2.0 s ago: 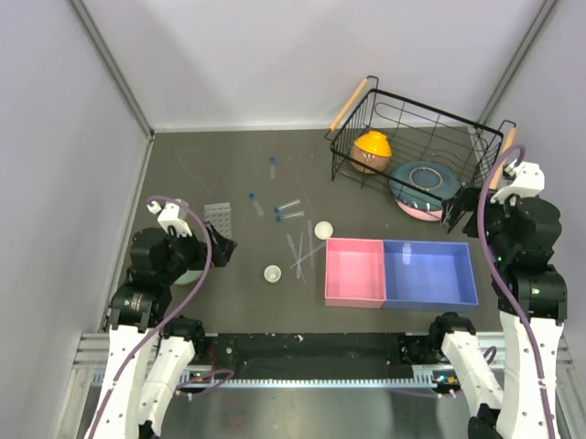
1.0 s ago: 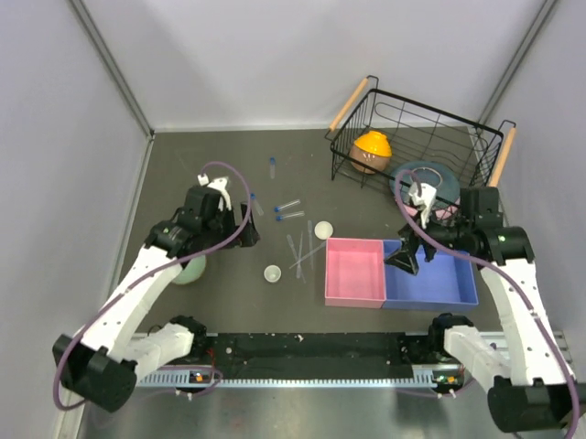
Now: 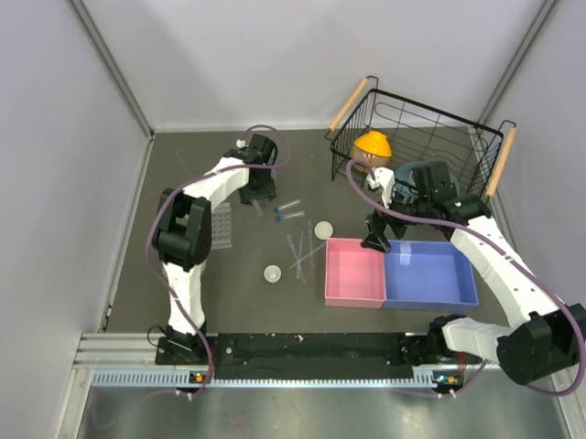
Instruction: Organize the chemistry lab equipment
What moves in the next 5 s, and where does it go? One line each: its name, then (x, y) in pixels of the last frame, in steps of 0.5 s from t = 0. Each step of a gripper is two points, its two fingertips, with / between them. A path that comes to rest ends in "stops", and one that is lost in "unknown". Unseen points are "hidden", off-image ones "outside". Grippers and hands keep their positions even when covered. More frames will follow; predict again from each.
blue-capped test tube: (256, 204) (256, 204) (257, 205) (255, 209) (298, 202) (315, 193) (315, 196) (317, 208) (317, 237) (317, 242) (317, 244)
robot's left gripper: (251, 203)/(268, 200) (250, 208)/(260, 206) (257, 206)/(259, 206) (256, 208)/(259, 208) (315, 204)/(317, 204) (318, 200)/(320, 200) (316, 201)/(318, 200) (301, 213)/(315, 207) (308, 234)/(317, 230) (314, 241)/(320, 240) (315, 243)/(318, 242)
robot's right gripper: (361, 243)/(374, 218) (360, 243)/(372, 218) (360, 242)/(373, 218) (358, 242)/(368, 217) (335, 228)/(345, 211) (318, 213)/(328, 209) (316, 214)/(317, 213) (324, 226)/(324, 225) (325, 251)/(325, 251) stops

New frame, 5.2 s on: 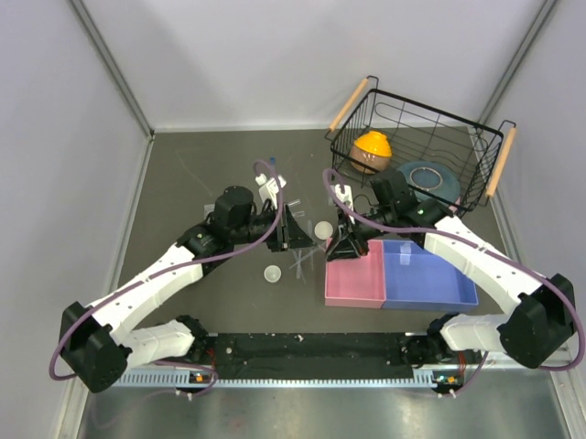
blue-capped test tube: (317, 244) (275, 229) (226, 211) (200, 202) (203, 205) stops
robot's left gripper: (315, 244)/(317, 244) (277, 235)/(279, 235) (205, 213)/(207, 212) (198, 199)/(200, 198) (200, 203)/(203, 202) (198, 209)/(210, 205) (181, 197)/(208, 190) (192, 228)/(221, 223) (186, 241)/(214, 232) stops
robot's right gripper: (325, 258)/(325, 255) (333, 264)/(334, 238) (345, 260)/(350, 233) (346, 259)/(350, 232) (346, 259)/(351, 232) (346, 259)/(351, 232) (345, 257)/(349, 231) (316, 225)/(318, 200) (303, 219)/(301, 202) (298, 221)/(297, 205) (297, 219)/(297, 216)

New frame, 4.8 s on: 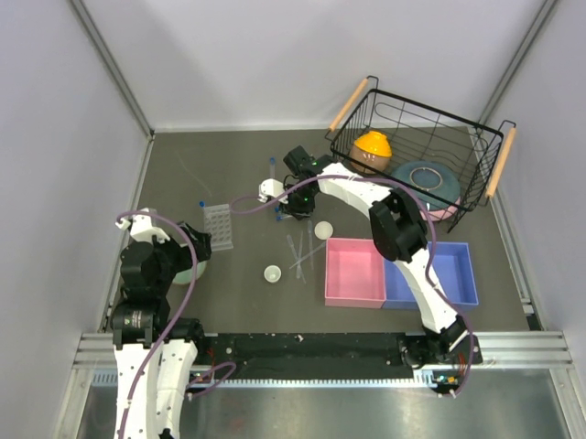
blue-capped test tube: (290, 216) (289, 218) (282, 224) (280, 234) (276, 249) (276, 251) (275, 252) (250, 238) (224, 224) (202, 211) (203, 211)
robot's left gripper: (179, 245)/(208, 234) (204, 250)/(226, 239) (234, 248)/(243, 233) (249, 241)/(253, 227) (269, 243)/(275, 235) (270, 245)/(275, 242) (273, 245)/(274, 244) (236, 230)/(238, 229) (198, 219)/(201, 218) (198, 209)/(201, 208) (200, 205)/(203, 204)
robot's right gripper: (298, 219)/(297, 212) (296, 220)/(296, 218) (290, 223)/(290, 222) (291, 239)/(291, 238) (285, 253)/(285, 251) (285, 256)/(285, 255) (285, 257)/(284, 255) (304, 261)/(302, 239) (323, 260)/(323, 237) stops

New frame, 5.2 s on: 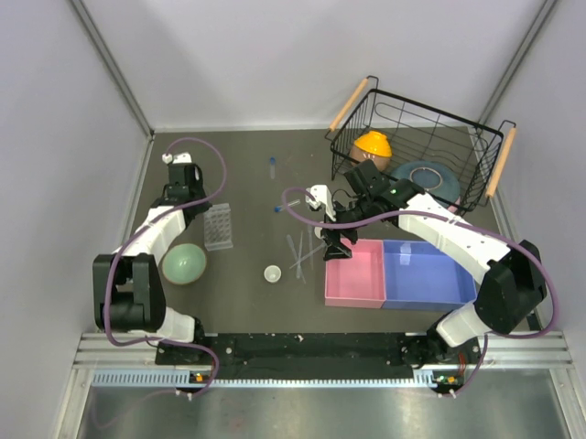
robot's left gripper: (199, 204)/(202, 204) (200, 209)/(203, 209) (192, 215)/(210, 210) (171, 205)/(201, 196) (186, 229)/(215, 222) (185, 229)/(215, 223) (185, 229)/(215, 223) (184, 229)/(214, 223) (185, 230)/(215, 224) (187, 229)/(217, 223) (221, 246)/(241, 237)
robot's right gripper: (323, 257)/(323, 234) (323, 257)/(323, 234) (323, 257)/(323, 234) (328, 252)/(326, 226) (319, 228)/(314, 198) (309, 226)/(304, 199) (305, 222)/(299, 197) (298, 218)/(293, 195) (295, 212)/(293, 202) (295, 212)/(295, 210) (298, 217)/(298, 215)

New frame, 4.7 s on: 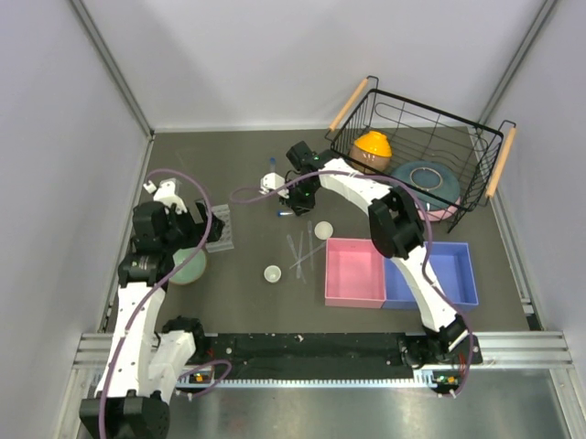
blue-capped test tube: (291, 213) (289, 209) (291, 226) (295, 239) (293, 244) (291, 248) (289, 250) (287, 252) (287, 253) stops
robot's left gripper: (194, 228)/(222, 222) (235, 255)/(250, 244) (244, 253)/(253, 241) (256, 258)/(265, 247) (265, 258)/(275, 248) (264, 258)/(275, 248) (263, 258)/(274, 247) (262, 259)/(273, 247) (271, 258)/(281, 248) (281, 249)/(285, 244) (283, 249)/(283, 248)
robot's right gripper: (297, 215)/(297, 213) (296, 214)/(296, 212) (299, 230)/(299, 229) (304, 244)/(304, 243) (301, 252)/(301, 250) (300, 254)/(300, 252) (300, 254)/(300, 253) (299, 256)/(299, 255) stops

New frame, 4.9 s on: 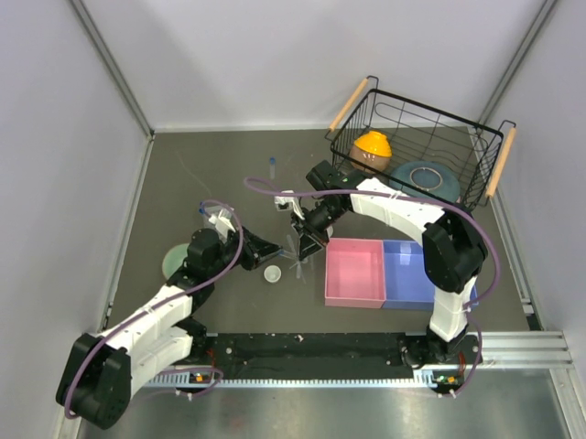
blue-capped test tube: (287, 255) (286, 261) (285, 267) (272, 263) (254, 261) (237, 259) (221, 255) (212, 252) (212, 248) (205, 227) (203, 219)
robot's left gripper: (283, 248)/(283, 247) (282, 250)/(283, 250) (274, 259)/(275, 258) (263, 255)/(265, 254) (247, 253)/(248, 253) (231, 249)/(233, 249) (215, 247)/(217, 246) (206, 245)/(208, 244) (207, 240)/(209, 239) (199, 218)/(200, 217) (194, 212)/(195, 211)
robot's right gripper: (298, 259)/(298, 258) (299, 262)/(298, 255) (303, 265)/(301, 249) (308, 264)/(305, 246) (310, 263)/(307, 244) (319, 257)/(317, 238) (339, 245)/(340, 226) (346, 246)/(348, 228) stops

